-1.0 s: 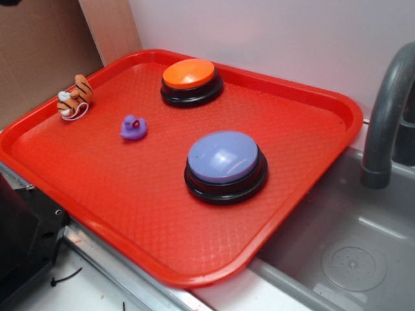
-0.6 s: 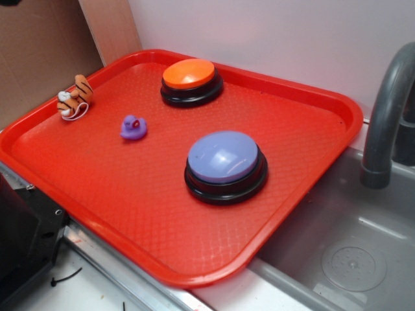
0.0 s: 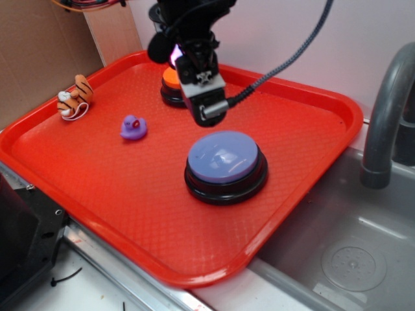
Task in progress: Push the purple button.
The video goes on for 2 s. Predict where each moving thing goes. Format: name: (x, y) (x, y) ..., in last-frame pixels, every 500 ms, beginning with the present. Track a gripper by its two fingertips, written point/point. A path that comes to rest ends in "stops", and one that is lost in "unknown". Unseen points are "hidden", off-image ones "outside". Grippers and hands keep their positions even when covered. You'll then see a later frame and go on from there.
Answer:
robot's right gripper: (190, 77)/(211, 120) (205, 121)/(227, 158) (228, 132)/(250, 164) (214, 122)/(233, 154) (203, 86)/(225, 117)

